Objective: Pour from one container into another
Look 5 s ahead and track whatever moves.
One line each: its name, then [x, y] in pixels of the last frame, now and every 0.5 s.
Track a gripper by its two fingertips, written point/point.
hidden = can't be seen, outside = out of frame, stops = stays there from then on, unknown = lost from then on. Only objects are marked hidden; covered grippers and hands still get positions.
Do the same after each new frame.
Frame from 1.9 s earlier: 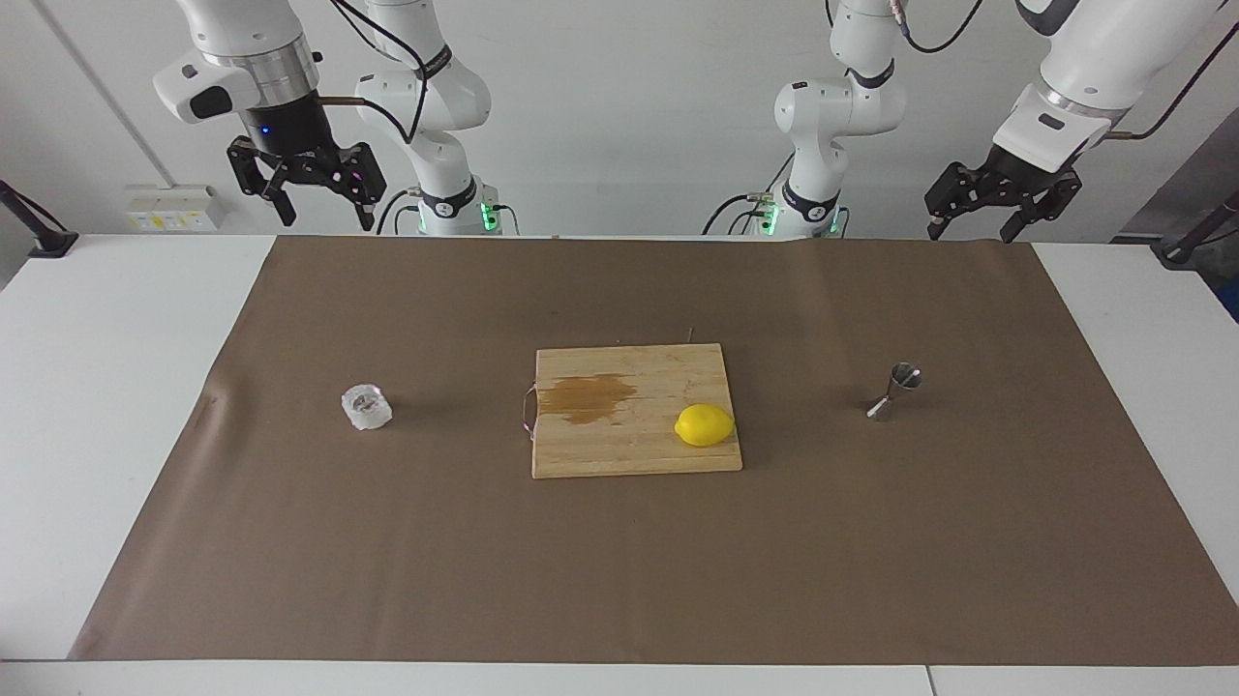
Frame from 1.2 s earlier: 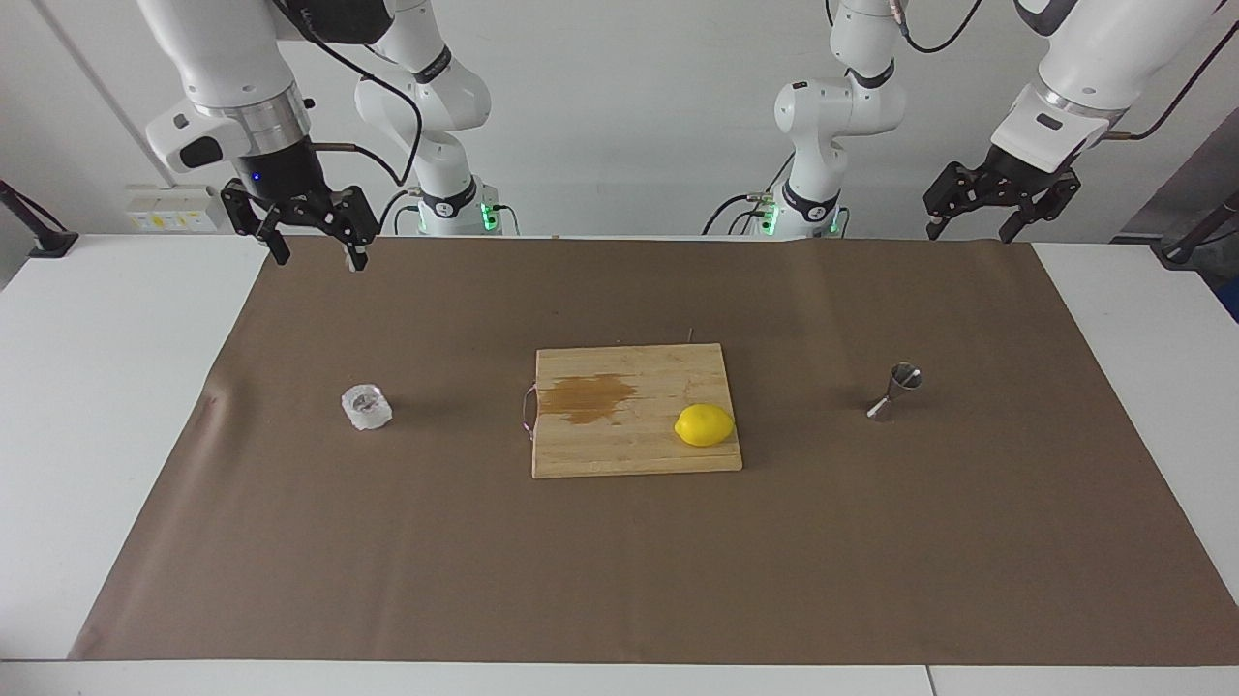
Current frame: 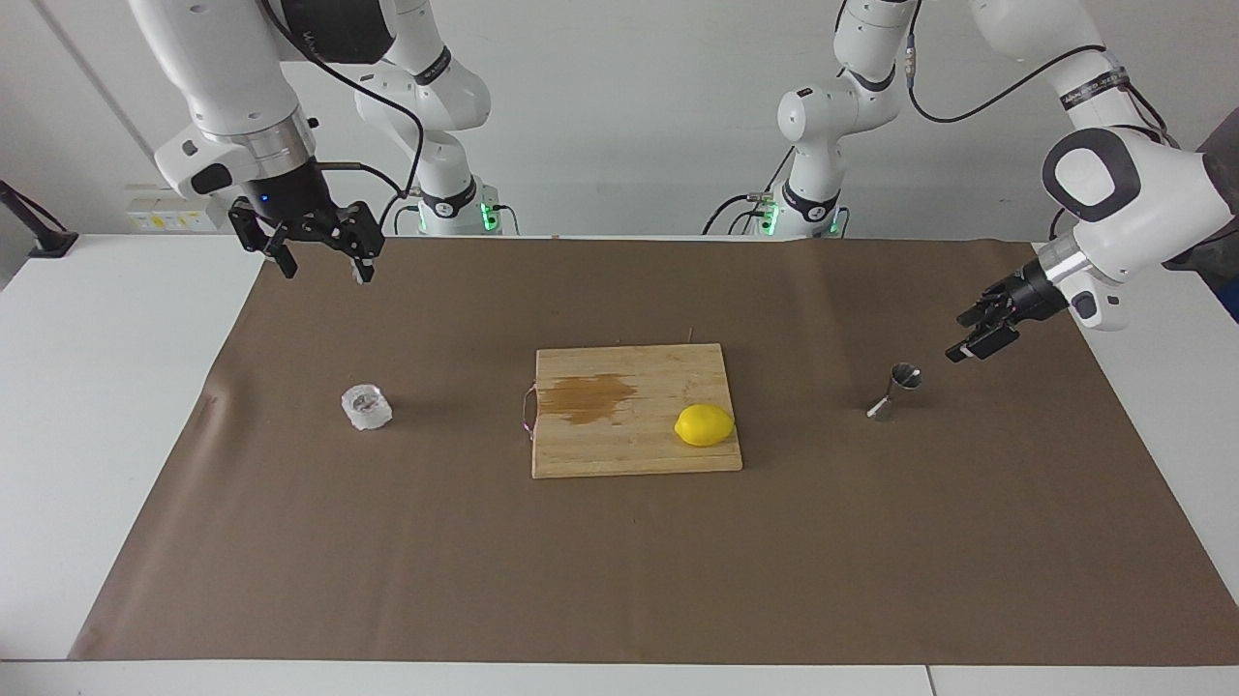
robot's left gripper: [958, 368]/[943, 330] [953, 369]/[914, 331] [948, 379]/[904, 342] [943, 387]/[896, 352] [935, 391]/[888, 357] [935, 394]/[887, 361] [932, 395]/[884, 362] [928, 396]/[880, 363] stops

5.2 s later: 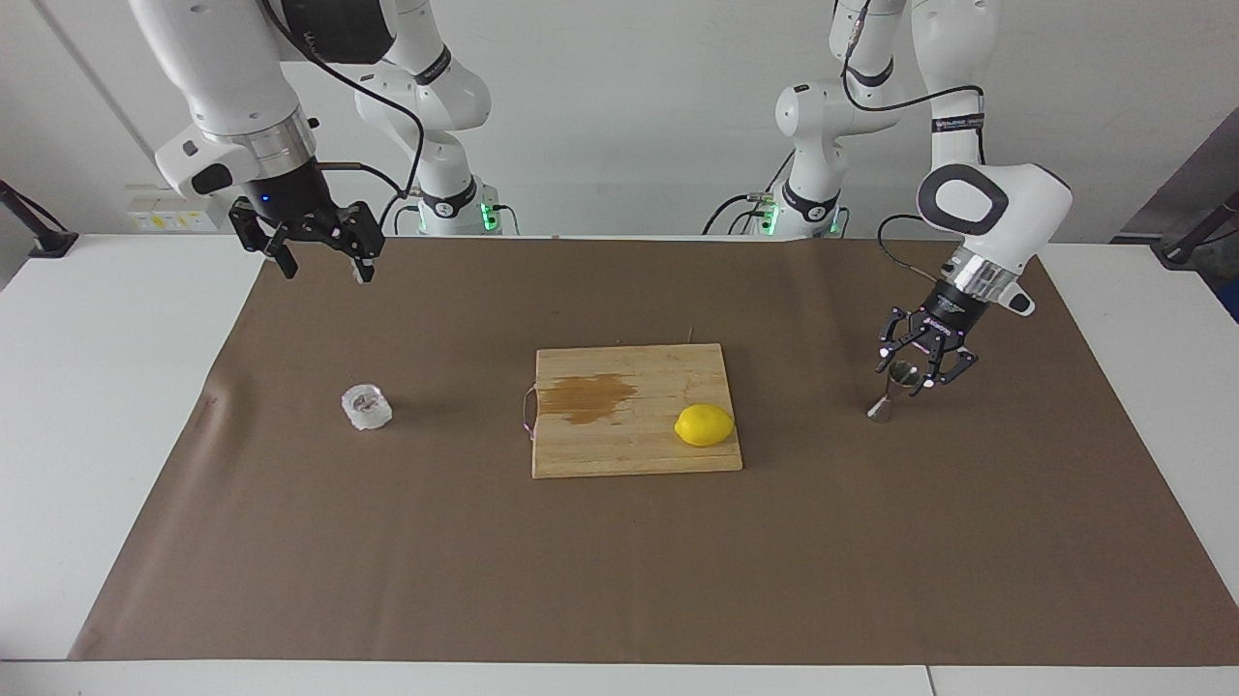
metal jigger: [892, 391] [891, 391] [869, 389] [772, 370] [713, 356] [623, 362] [571, 372] stops
robot's left gripper: [919, 395]/[886, 373] [910, 394]/[887, 378] [895, 395]/[872, 379] [766, 375]/[749, 356] [702, 359]/[686, 338] [618, 363]/[604, 342] [568, 376]/[558, 356] [562, 381]/[553, 362] [563, 384]/[554, 365] [568, 388]/[551, 354] [572, 360]/[557, 319]

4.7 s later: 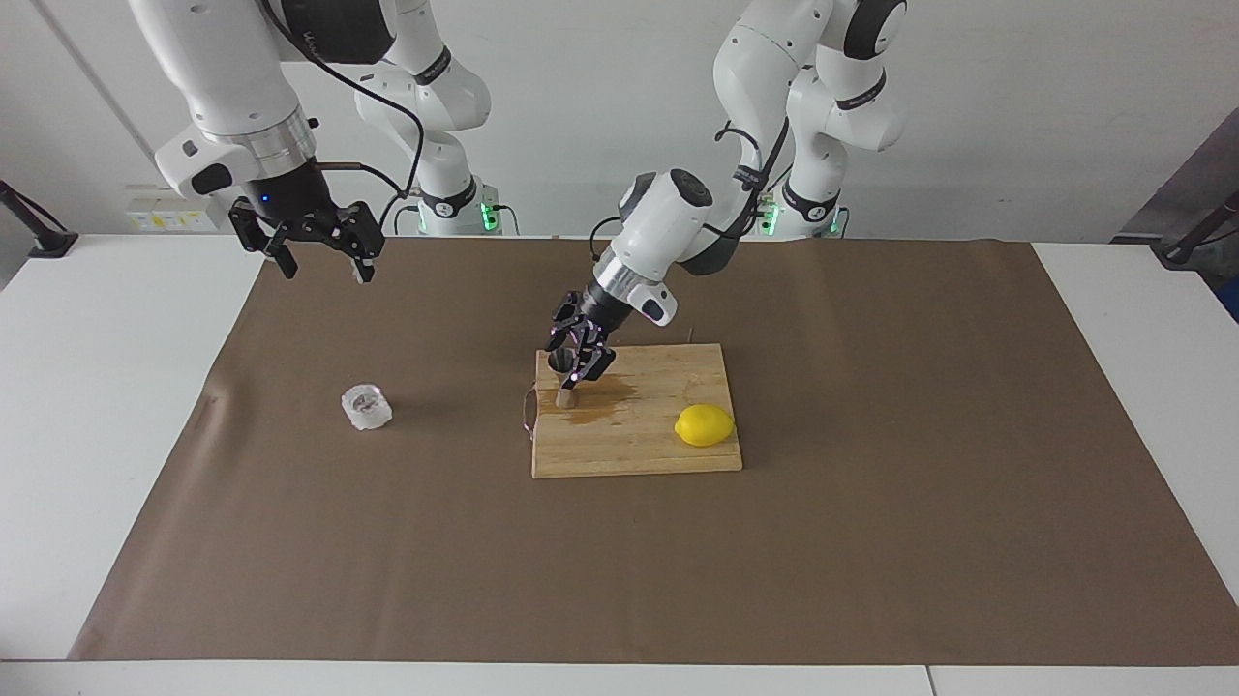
robot's left gripper: [564, 381]/[546, 341] [601, 359]/[593, 319] [675, 386]/[684, 348] [777, 410]/[798, 377] [866, 409]/[896, 384] [913, 391]/[963, 379] [937, 344]/[1000, 340] [940, 280]/[1007, 278] [933, 250]/[999, 250] [923, 254]/[988, 254] [922, 249]/[988, 249]
robot's right gripper: [297, 270]/[368, 274] [291, 270]/[365, 263] [268, 297]/[333, 269] [288, 326]/[333, 285] [314, 377]/[337, 332] [341, 401]/[354, 358] [344, 417]/[356, 375] [340, 424]/[354, 381] [360, 433]/[374, 390] [371, 432]/[383, 395] [382, 427]/[389, 404]

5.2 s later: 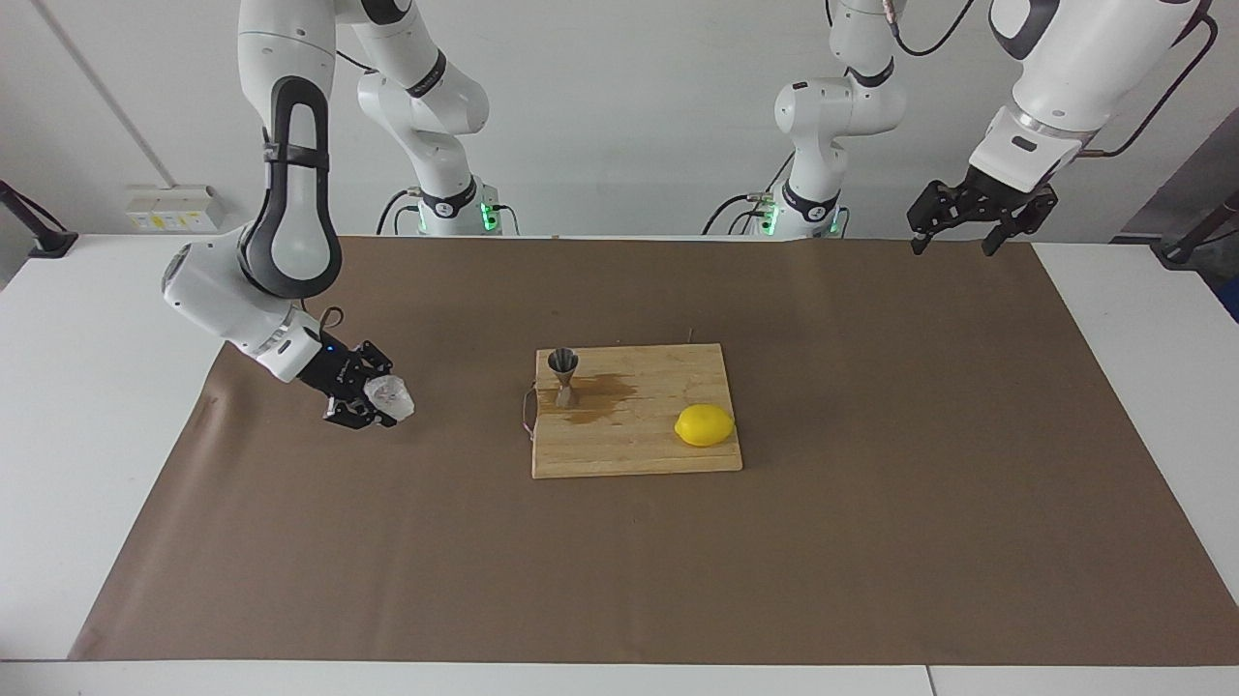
small clear glass: [389, 398] [449, 385] [501, 375] [519, 369] [523, 367] [526, 364] stops
robot's right gripper: [395, 423]/[403, 399] [451, 411]/[463, 384] [494, 401]/[505, 376] [506, 398]/[512, 373] [519, 394]/[522, 371] [524, 389]/[521, 368] [519, 381]/[512, 360] stops

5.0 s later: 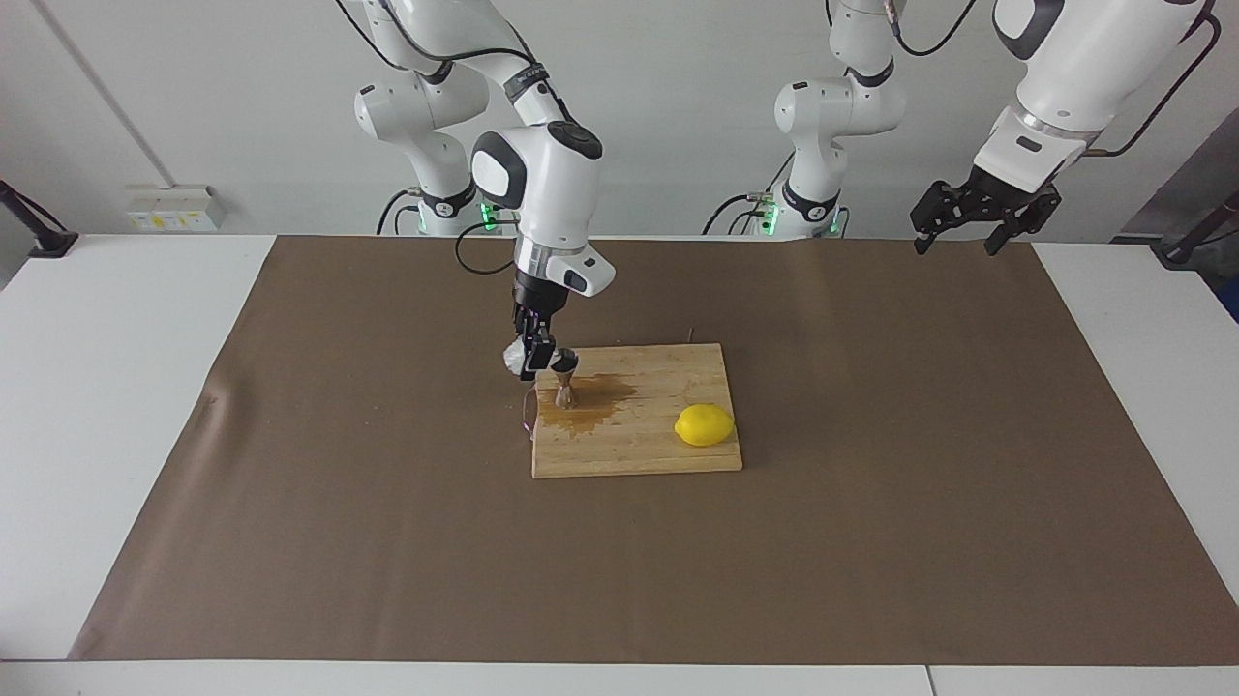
small clear glass: [530, 356] [522, 357] [511, 361] [495, 363] [464, 370] [450, 373] [416, 378] [386, 386] [388, 393] [397, 398] [405, 402]
robot's right gripper: [527, 379]/[520, 359] [520, 380]/[519, 359] [505, 384]/[508, 363] [486, 390]/[490, 366] [457, 397]/[461, 373] [432, 402]/[438, 378] [393, 406]/[399, 381] [383, 410]/[389, 387] [405, 419]/[411, 397] [409, 427]/[420, 391] [385, 406]/[404, 365]

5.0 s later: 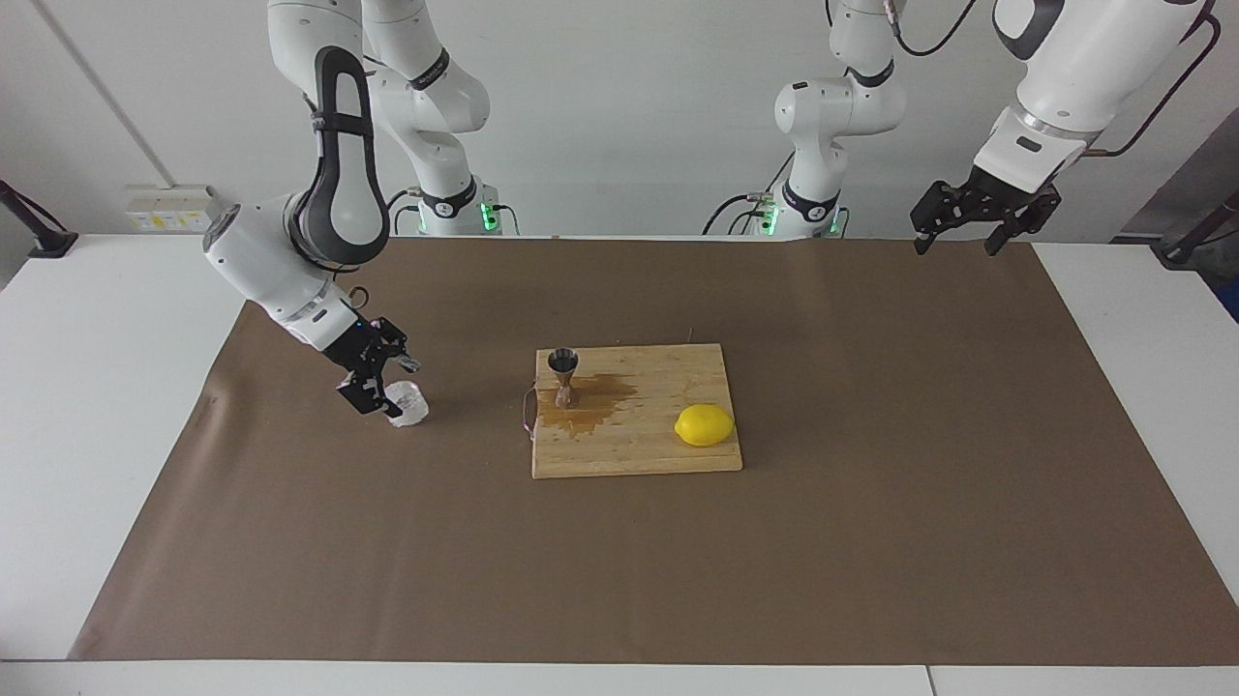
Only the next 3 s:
robot's right gripper: [390, 408]/[408, 367] [319, 387]/[356, 347] [294, 367]/[354, 328] [291, 327]/[366, 306] [280, 292]/[353, 285] [285, 283]/[355, 284] [274, 274]/[346, 279]

